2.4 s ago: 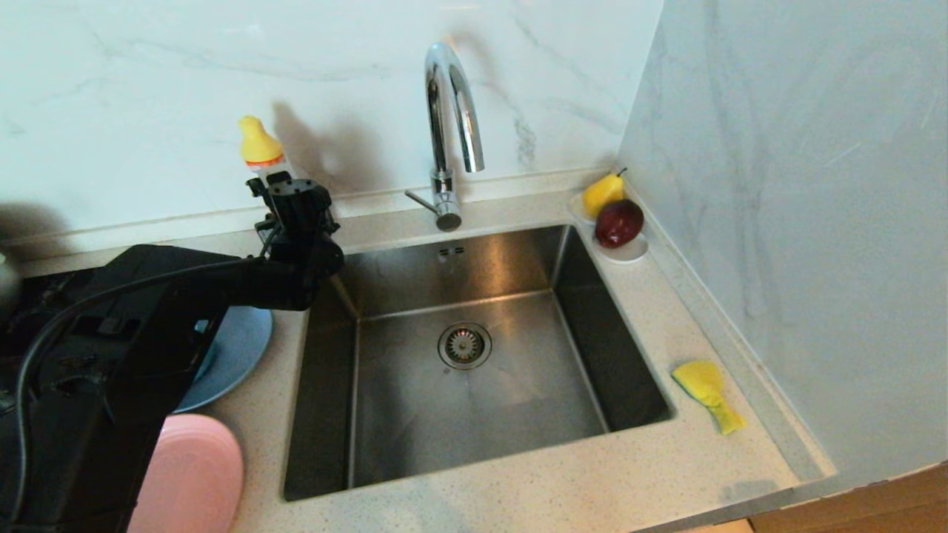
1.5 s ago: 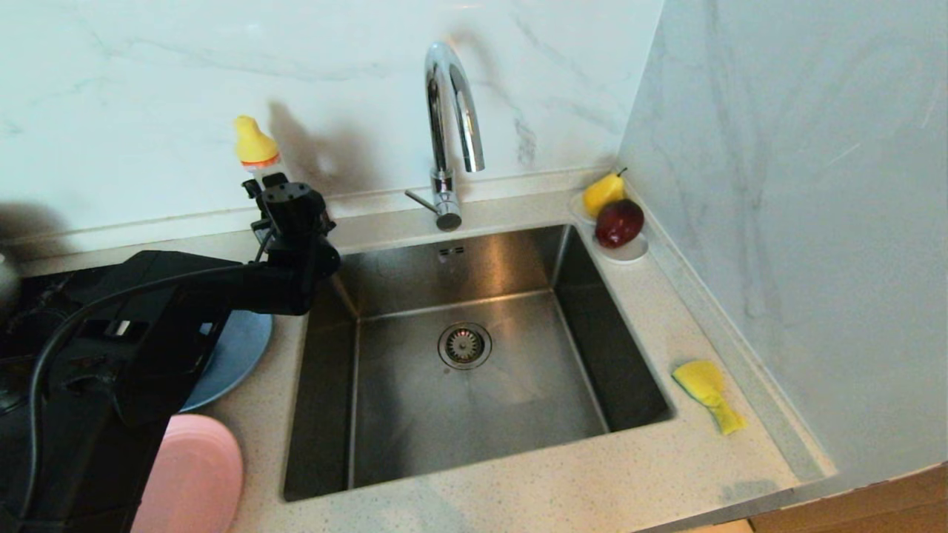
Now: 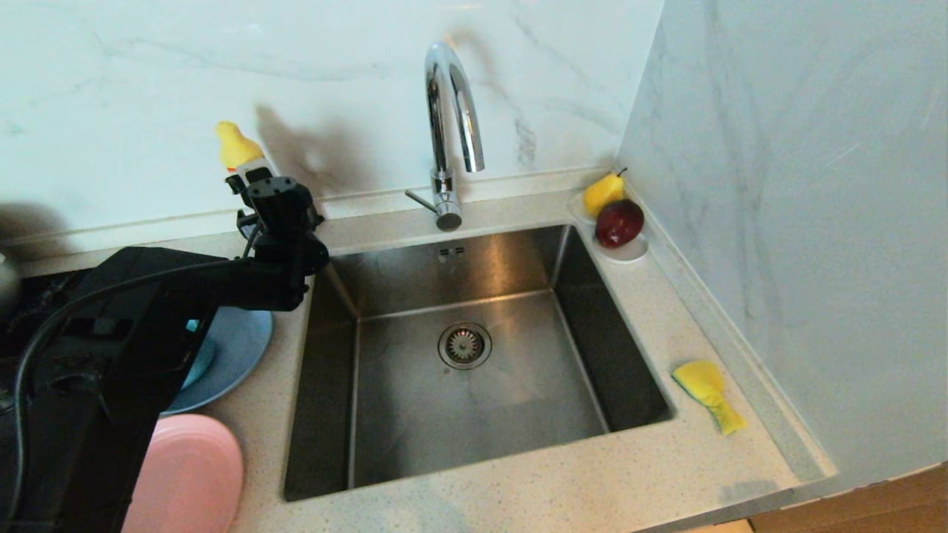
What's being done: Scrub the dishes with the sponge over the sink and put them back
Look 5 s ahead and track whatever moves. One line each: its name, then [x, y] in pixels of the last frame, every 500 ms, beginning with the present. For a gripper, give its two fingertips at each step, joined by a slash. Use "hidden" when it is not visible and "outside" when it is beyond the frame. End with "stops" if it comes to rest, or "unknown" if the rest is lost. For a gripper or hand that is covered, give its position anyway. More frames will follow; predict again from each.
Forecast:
robot's left gripper: [240, 213]/[289, 196] [196, 159]/[259, 135] [121, 84]/[199, 54] outside [55, 23]/[57, 23] [225, 61]/[226, 61] [331, 111]/[332, 110] [370, 148]/[370, 148] [387, 171]/[388, 171] [396, 183]/[396, 183] [399, 188]/[399, 188]

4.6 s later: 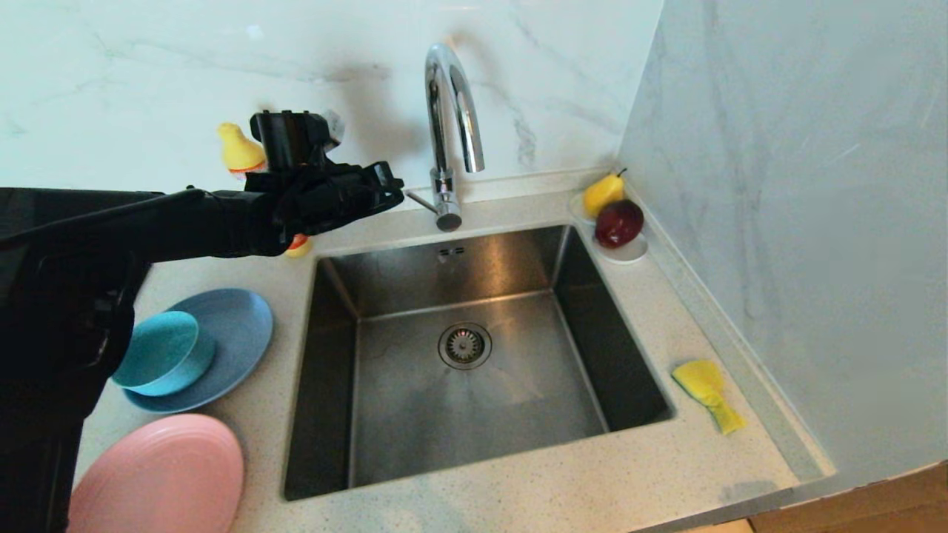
robot's left gripper: [396, 183]/[397, 182] [401, 190]/[401, 189] [404, 187]/[405, 187] [405, 186]/[406, 185] [413, 195]/[414, 195] [418, 197]/[419, 197] [395, 172]/[396, 172] [333, 108]/[334, 107] [121, 32]/[123, 32] outside outside

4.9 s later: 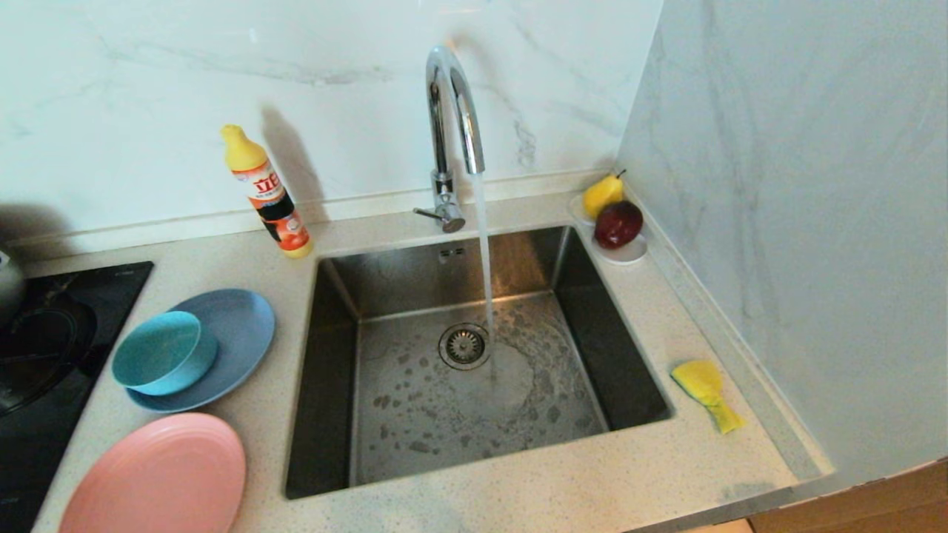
robot's right gripper: outside outside outside outside outside [699, 341]/[700, 340] outside outside outside [888, 343]/[889, 343] [817, 342]/[818, 341]

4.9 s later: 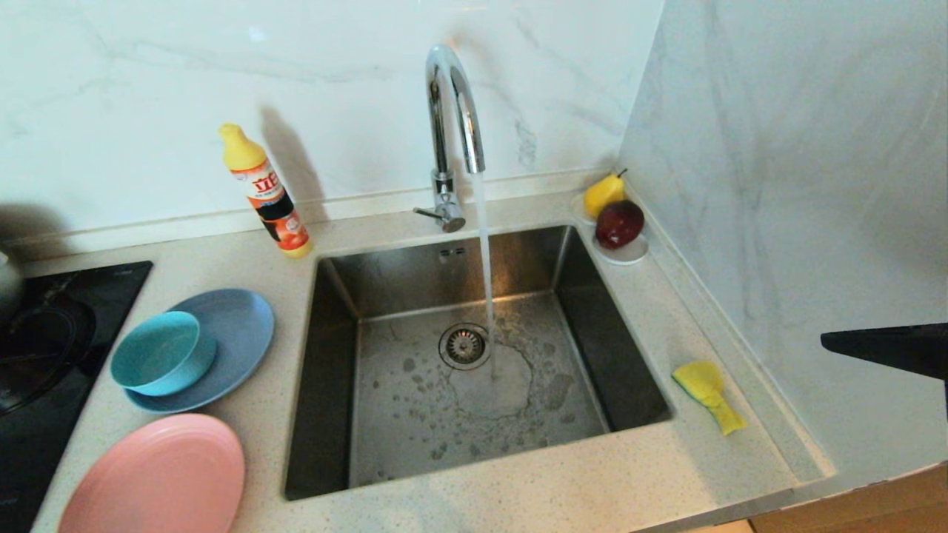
robot's right gripper: [820, 341]/[821, 341] [791, 354]/[792, 354] [765, 381]/[767, 381] [752, 412]/[754, 412] [730, 442]/[732, 442] [701, 455]/[746, 450] [689, 460]/[759, 456] [678, 453]/[753, 451] [668, 432]/[741, 428] [669, 419]/[741, 413] [663, 414]/[732, 407]

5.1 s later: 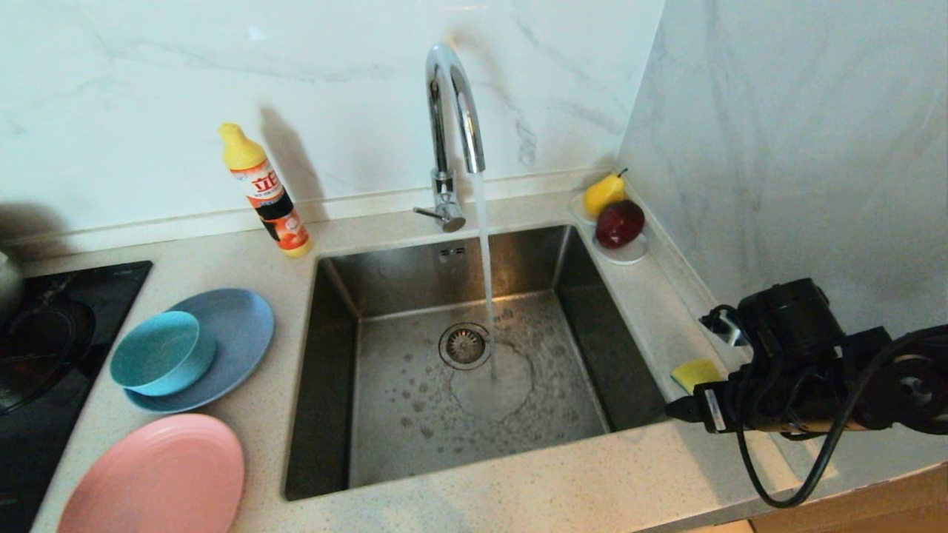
yellow and green sponge: [707, 392] [704, 392] [699, 390] [699, 390] [695, 391] [685, 392] [650, 380] [620, 374] [609, 383] stops
robot's right gripper: [662, 412]/[731, 405] [674, 413]/[719, 408] [696, 410]/[698, 410] [697, 405]/[698, 405] [694, 413]/[695, 412] [686, 418]/[687, 418] [643, 407]/[644, 406] [615, 401]/[617, 401] [595, 408]/[597, 407] stops

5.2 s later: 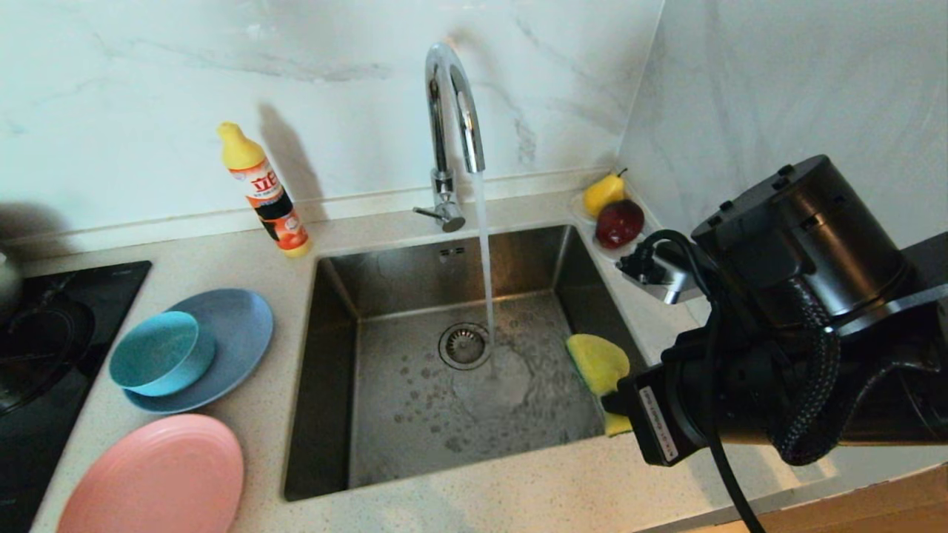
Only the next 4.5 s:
robot's left gripper: outside outside outside/[11, 362] outside/[59, 405] outside/[80, 423] outside/[76, 432] outside/[73, 396] [6, 466]/[83, 403] [15, 457]/[88, 393] [30, 415]/[96, 353]

